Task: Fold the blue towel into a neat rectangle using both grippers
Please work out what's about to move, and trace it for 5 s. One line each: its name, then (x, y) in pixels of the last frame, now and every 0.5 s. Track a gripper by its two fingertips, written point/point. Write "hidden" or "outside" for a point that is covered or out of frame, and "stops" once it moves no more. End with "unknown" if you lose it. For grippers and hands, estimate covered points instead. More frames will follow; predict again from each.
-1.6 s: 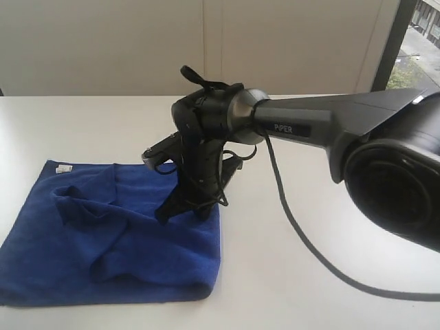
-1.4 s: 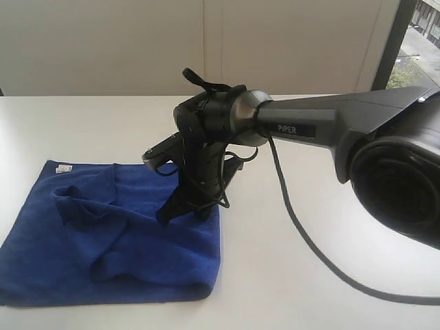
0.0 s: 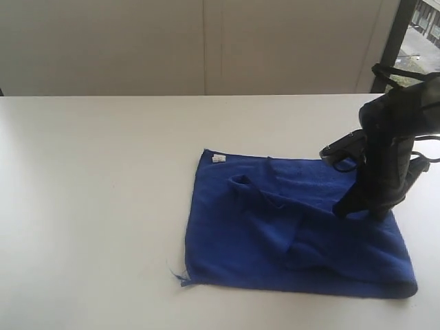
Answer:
robot's right gripper: (378, 218)/(378, 218) (379, 200)/(379, 200) (309, 177)/(311, 177) (284, 214)/(306, 210) (291, 217)/(312, 213) (296, 221)/(313, 218) (285, 217)/(294, 214) (289, 202)/(290, 202) (251, 216)/(252, 216) (217, 234)/(217, 234) (203, 250)/(204, 250)

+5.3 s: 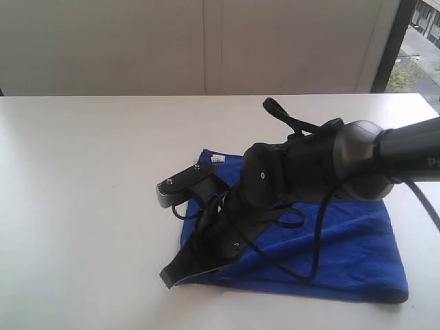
robot's left gripper: outside outside outside outside (81, 74)/(84, 75) (277, 113)/(279, 115) (214, 118)/(215, 120) (289, 126)/(297, 139) (292, 136)/(305, 168) (292, 149)/(297, 165) (293, 140)/(299, 159)
robot's right gripper: (190, 268)/(200, 260) (163, 226)/(198, 199) (254, 199)/(278, 183) (334, 207)/(334, 207) (360, 234)/(360, 234) (360, 234)/(360, 234) (360, 233)/(360, 233) (360, 233)/(360, 233) (358, 231)/(358, 231) (358, 264)/(358, 264) (364, 274)/(364, 274)

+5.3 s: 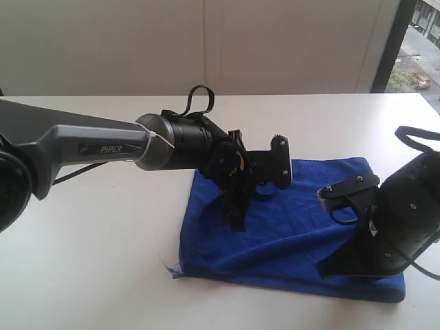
robot's left gripper: (295, 144)/(298, 157) (269, 138)/(270, 141) (240, 112)/(242, 114) (224, 109)/(246, 130) (226, 70)/(252, 93) (228, 102)/(251, 127) (239, 82)/(264, 104) (236, 94)/(260, 114) (233, 92)/(254, 114) (231, 86)/(252, 113) (218, 52)/(243, 79)
robot's right gripper: (364, 276)/(364, 276) (364, 276)/(364, 276) (363, 276)/(364, 276) (364, 278)/(364, 278) (366, 280)/(366, 280) (365, 280)/(366, 280) (365, 280)/(365, 280) (365, 280)/(365, 280) (365, 280)/(365, 280) (361, 277)/(362, 277) (359, 241)/(359, 241)

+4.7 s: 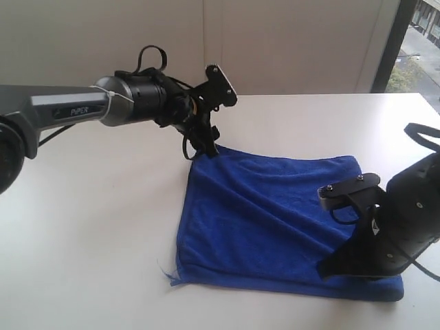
robot's left gripper: (229, 66)/(252, 95) (233, 91)/(243, 103) (226, 164)/(227, 166) (230, 181)/(228, 199) (240, 195)/(235, 219) (238, 208)/(234, 227) (238, 215)/(235, 231) (237, 214)/(236, 217) (221, 236)/(219, 239) (231, 218)/(222, 259) (237, 92)/(238, 95)
robot's right gripper: (360, 272)/(360, 272) (352, 173)/(353, 173) (340, 154)/(341, 154) (337, 153)/(337, 153) (331, 162)/(331, 162) (328, 169)/(329, 169) (328, 169)/(329, 169) (328, 168)/(328, 168) (328, 168)/(328, 168) (328, 168)/(328, 168) (353, 124)/(353, 124)

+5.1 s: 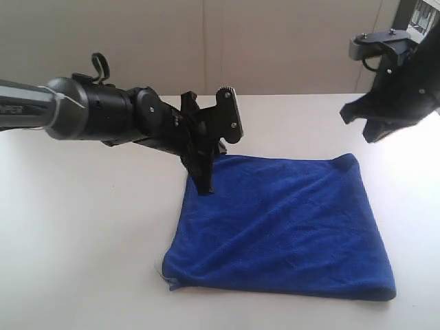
robot's left gripper: (243, 100)/(244, 103) (249, 96)/(251, 98) (242, 121)/(244, 122) (242, 119)/(243, 121) (241, 119)/(243, 120) (241, 118)/(242, 120) (241, 93)/(242, 95) (240, 112)/(241, 114) stops
robot's right gripper: (365, 139)/(365, 139) (376, 225)/(376, 225) (374, 245)/(374, 245) (370, 251)/(370, 251) (374, 272)/(374, 272) (383, 274)/(384, 274) (374, 255)/(374, 255) (377, 284)/(377, 284) (382, 298)/(382, 298) (383, 277)/(383, 277) (377, 287)/(377, 287)

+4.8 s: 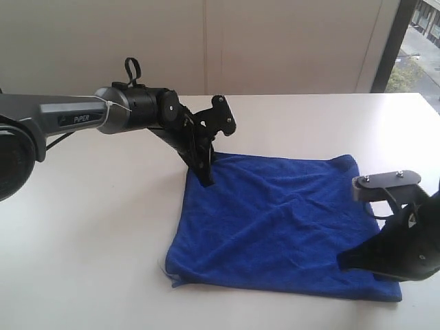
robot's left gripper: (238, 113)/(239, 115) (235, 114)/(236, 116) (236, 98)/(237, 100) (244, 120)/(246, 122) (227, 169)/(228, 171) (216, 203)/(217, 205) (213, 214)/(214, 216) (213, 213)/(214, 214) (212, 133)/(214, 135) outside/(27, 1) (62, 148)/(65, 149)
robot's right gripper: (377, 271)/(377, 271) (384, 289)/(384, 289) (380, 268)/(381, 268) (380, 151)/(380, 151) (356, 143)/(356, 143) (336, 151)/(336, 151) (340, 162)/(340, 162) (342, 159)/(342, 159) (350, 129)/(350, 129) (370, 166)/(370, 166) (378, 242)/(378, 242)

